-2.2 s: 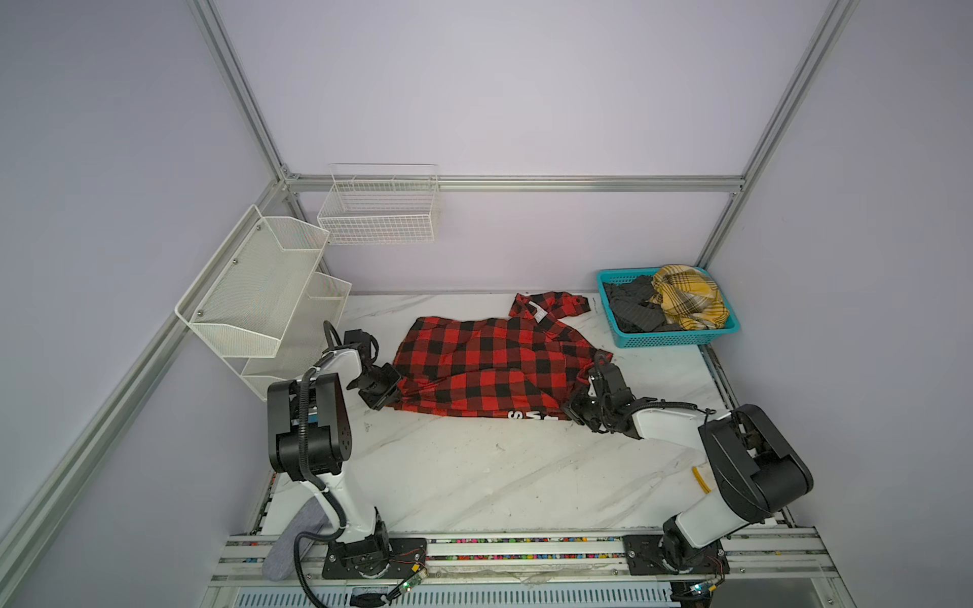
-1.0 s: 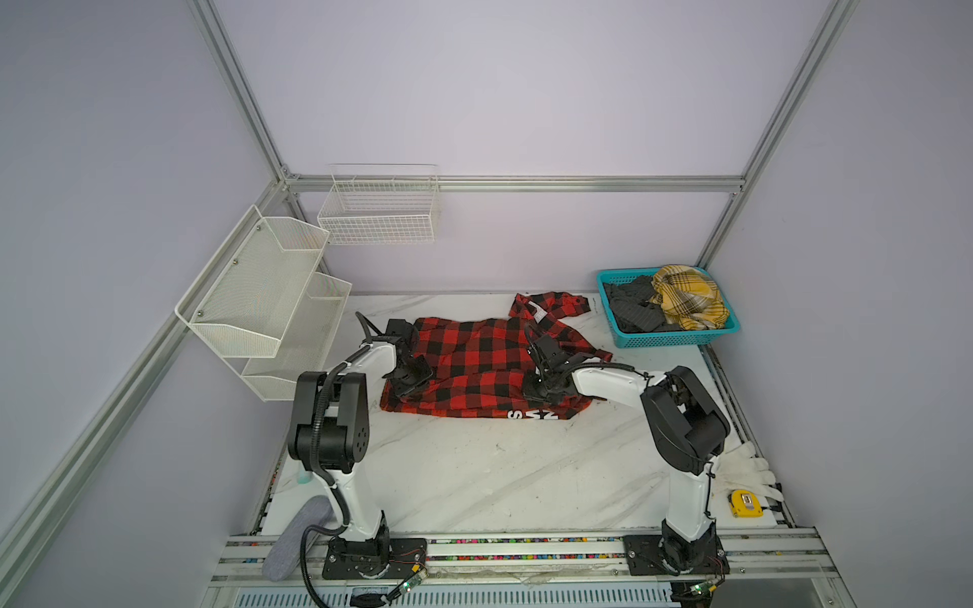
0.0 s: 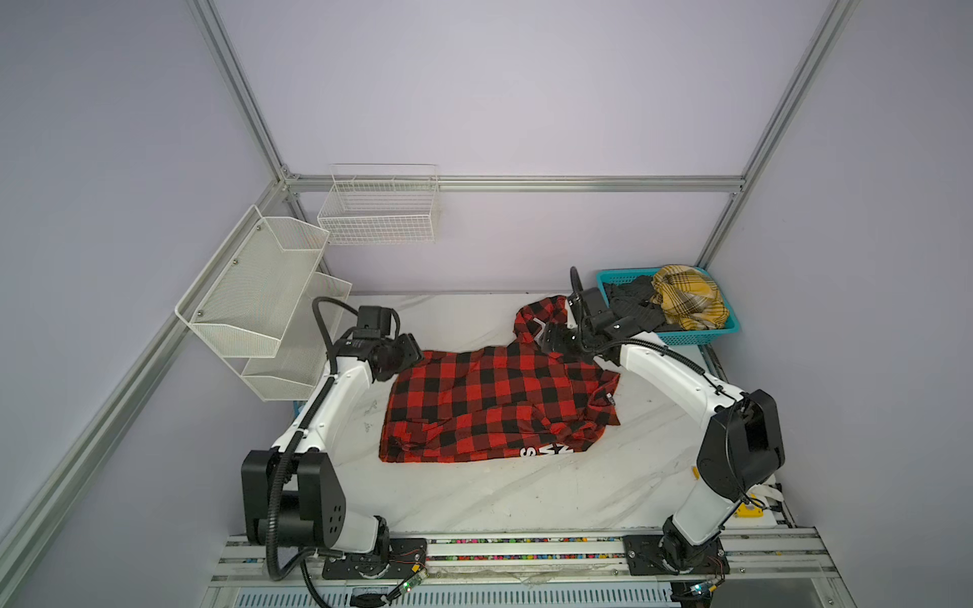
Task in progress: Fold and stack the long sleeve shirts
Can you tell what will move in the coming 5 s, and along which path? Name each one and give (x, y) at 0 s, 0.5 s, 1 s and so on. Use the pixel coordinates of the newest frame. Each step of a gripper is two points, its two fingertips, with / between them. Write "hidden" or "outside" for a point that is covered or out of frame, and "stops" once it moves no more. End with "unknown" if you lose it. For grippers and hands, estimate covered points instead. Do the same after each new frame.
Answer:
robot's left gripper: (399, 365)/(421, 353) (397, 353)/(419, 343) (408, 355)/(421, 349) (415, 353)/(416, 353) (415, 354)/(415, 354) (411, 337)/(411, 337) (394, 382)/(394, 382) (395, 385)/(395, 384) (398, 425)/(398, 424) (381, 406)/(395, 390) (402, 411)/(404, 409)
robot's right gripper: (538, 342)/(565, 348) (547, 338)/(570, 340) (549, 337)/(570, 338) (546, 337)/(564, 336) (550, 334)/(551, 334) (561, 306)/(562, 306) (574, 362)/(575, 362) (574, 357)/(575, 357) (579, 385)/(580, 385) (559, 321)/(585, 326) (539, 320)/(560, 321)

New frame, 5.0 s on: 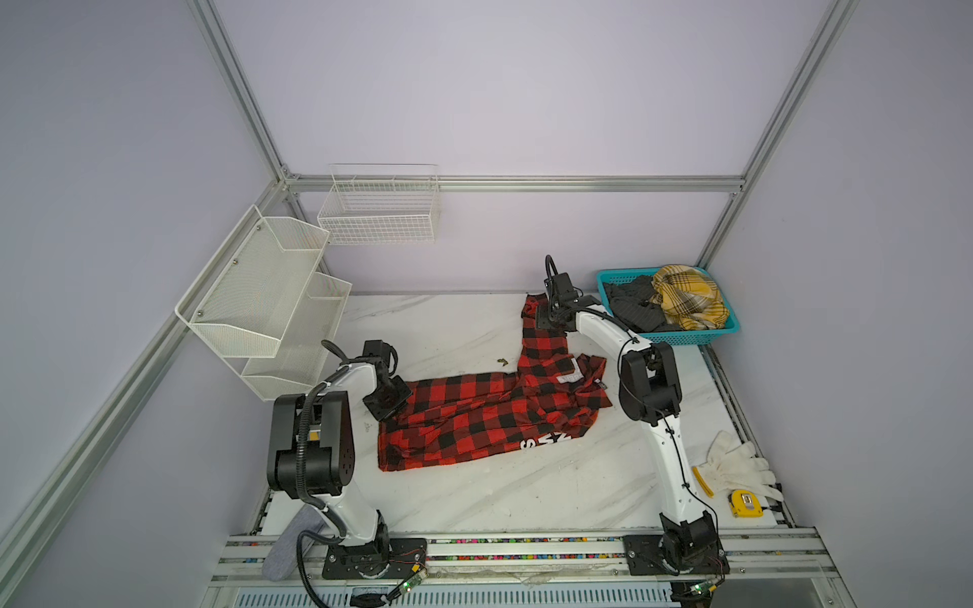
robot's left gripper: (402, 411)/(404, 409) (404, 410)/(405, 410) (404, 411)/(412, 406) (416, 404)/(433, 390) (461, 394)/(480, 382) (465, 376)/(484, 364) (468, 377)/(486, 364) (484, 395)/(504, 385) (495, 368)/(514, 363) (496, 379)/(508, 378) (496, 376)/(497, 376)
robot's right gripper: (539, 320)/(560, 321) (544, 322)/(552, 321) (544, 326)/(545, 326) (493, 405)/(518, 396) (528, 355)/(545, 357) (498, 376)/(515, 378) (482, 407)/(497, 404) (516, 379)/(536, 378) (543, 370)/(554, 373) (550, 374)/(560, 377) (555, 373)/(565, 376)

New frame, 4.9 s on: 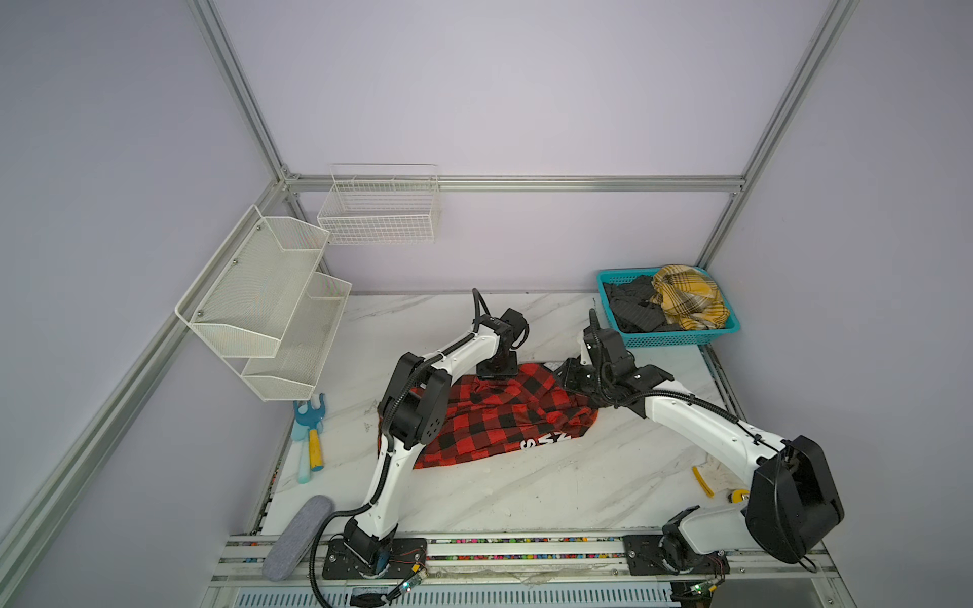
robot's left gripper: (498, 377)/(498, 377) (490, 340)/(491, 340) (486, 380)/(490, 379) (475, 387)/(491, 380) (472, 382)/(479, 378) (477, 369)/(477, 369) (464, 391)/(465, 391) (457, 413)/(457, 413) (458, 416)/(458, 416) (455, 421)/(456, 421) (450, 423)/(451, 423)
robot's right gripper: (554, 374)/(564, 377) (551, 362)/(571, 371) (544, 366)/(565, 377) (547, 372)/(568, 383) (550, 370)/(568, 380) (555, 358)/(576, 371) (566, 347)/(585, 361) (569, 345)/(588, 361) (559, 355)/(576, 372) (560, 342)/(578, 361) (567, 354)/(574, 361)

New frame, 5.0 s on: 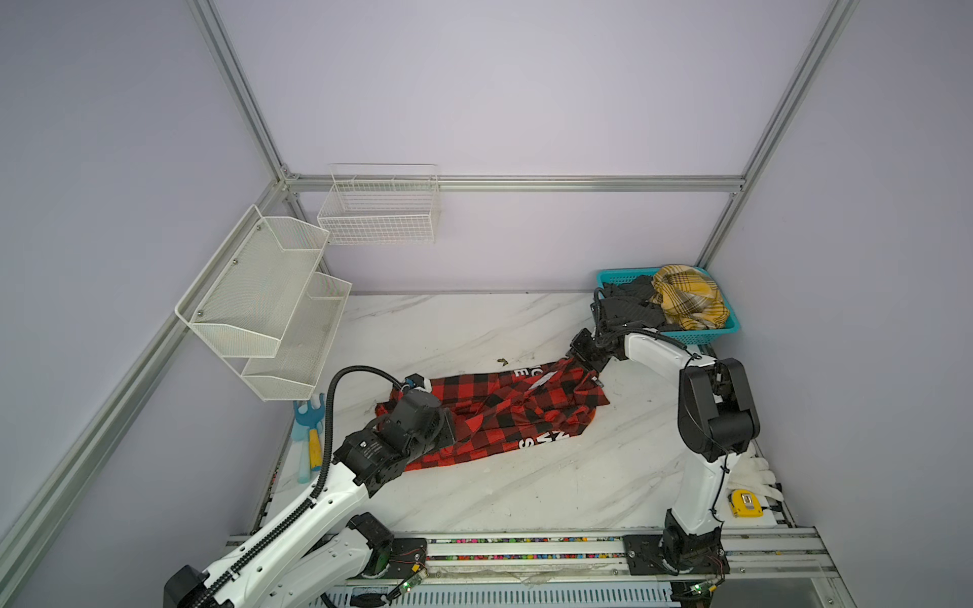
robot's left gripper: (450, 423)/(451, 423) (419, 369)/(419, 369) (394, 396)/(394, 396) (397, 403)/(397, 403) (398, 389)/(398, 389) (392, 341)/(392, 340) (382, 421)/(398, 403) (373, 416)/(394, 394) (392, 405)/(392, 405) (389, 385)/(392, 382) (372, 411)/(390, 393)
robot's right gripper: (567, 354)/(574, 361) (579, 361)/(580, 362) (560, 395)/(560, 396) (557, 387)/(558, 388) (558, 383)/(559, 384) (558, 374)/(559, 374) (548, 381)/(561, 394) (561, 355)/(575, 362) (538, 376)/(542, 378) (538, 381)/(542, 383) (541, 371)/(554, 375)

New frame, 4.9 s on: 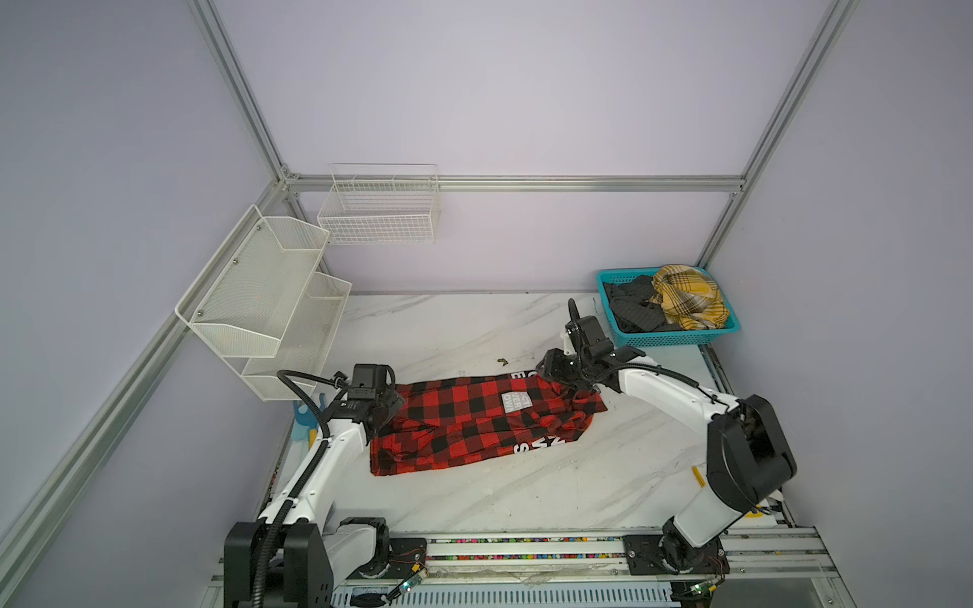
red and black plaid shirt: (483, 421) (483, 419) (484, 406) (490, 398) (490, 398) (490, 398) (487, 402) (485, 407) (485, 407) (485, 407) (495, 408)
robot's left gripper: (372, 420)/(392, 399) (418, 397)/(419, 397) (423, 414)/(423, 414) (439, 414)/(449, 409) (460, 421)/(461, 421) (456, 441)/(456, 441) (450, 456)/(450, 456) (449, 464)/(449, 464) (451, 421)/(452, 420) (443, 442)/(443, 442) (473, 457)/(474, 457)
robot's right gripper: (536, 369)/(551, 375) (545, 429)/(551, 430) (539, 361)/(548, 365) (543, 311)/(565, 314) (540, 327)/(559, 326) (541, 327)/(554, 325) (553, 307)/(556, 307) (561, 303)/(578, 302) (551, 303)/(557, 304) (546, 318)/(550, 319) (543, 306)/(557, 310)

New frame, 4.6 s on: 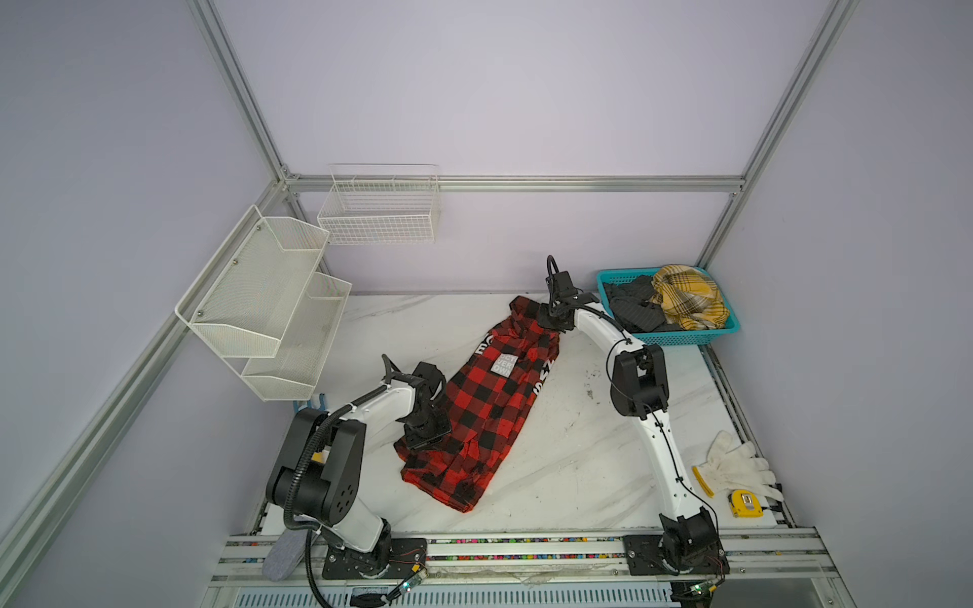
red and black plaid shirt: (485, 407) (498, 408) (511, 409) (512, 407) (515, 398) (515, 398) (515, 398) (515, 398) (515, 397) (515, 393) (515, 379)
robot's left gripper: (442, 448)/(442, 448) (483, 456)/(489, 454) (480, 408)/(486, 405) (477, 444)/(480, 443) (485, 441)/(504, 433) (454, 458)/(470, 446) (454, 476)/(470, 465) (474, 481)/(485, 472) (488, 472)/(488, 471) (486, 469)/(486, 469) (494, 437)/(495, 437)
robot's right gripper: (544, 321)/(549, 322) (543, 296)/(560, 302) (532, 345)/(544, 347) (537, 408)/(547, 410) (537, 358)/(552, 361) (556, 420)/(579, 425) (547, 455)/(568, 465) (546, 463)/(558, 469) (546, 462)/(551, 465) (547, 462)/(549, 463) (544, 422)/(546, 424)

